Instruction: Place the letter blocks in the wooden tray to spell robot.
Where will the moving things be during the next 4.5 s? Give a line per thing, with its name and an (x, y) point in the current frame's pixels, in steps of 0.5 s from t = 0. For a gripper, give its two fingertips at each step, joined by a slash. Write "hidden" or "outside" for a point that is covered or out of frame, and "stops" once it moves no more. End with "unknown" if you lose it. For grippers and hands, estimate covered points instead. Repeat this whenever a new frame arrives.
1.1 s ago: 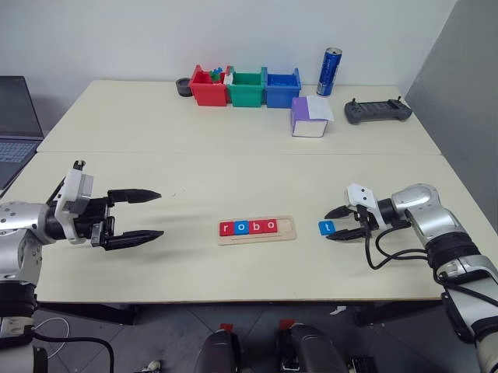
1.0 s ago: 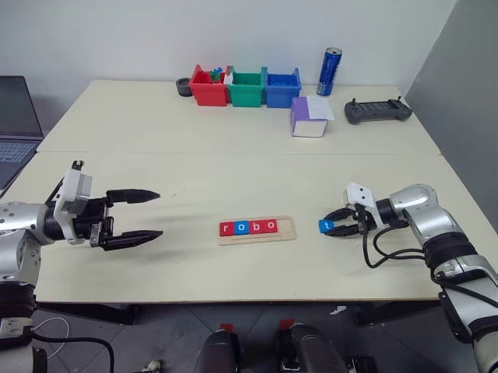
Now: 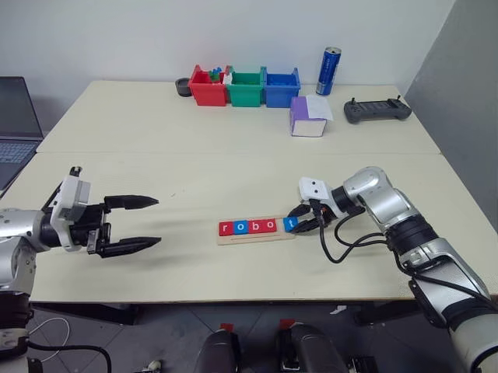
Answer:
blue letter t block: (291, 224) (285, 225) (282, 225) (280, 225) (281, 225) (280, 227) (276, 230) stops
left gripper: (159, 202)/(162, 239) (158, 206)/(161, 244) (158, 207)/(161, 245) (157, 206)/(160, 244) (155, 205)/(159, 244) (158, 202)/(161, 239) (161, 202)/(164, 239) (159, 207)/(162, 245) (153, 206)/(157, 244) (125, 207)/(131, 246)
right gripper: (287, 217)/(290, 232) (281, 218)/(283, 232) (279, 217)/(280, 232) (277, 217)/(278, 233) (282, 207)/(284, 229) (287, 207)/(288, 226) (278, 229)/(278, 233) (273, 233)/(272, 236) (287, 232)/(286, 239) (366, 226)/(368, 251)

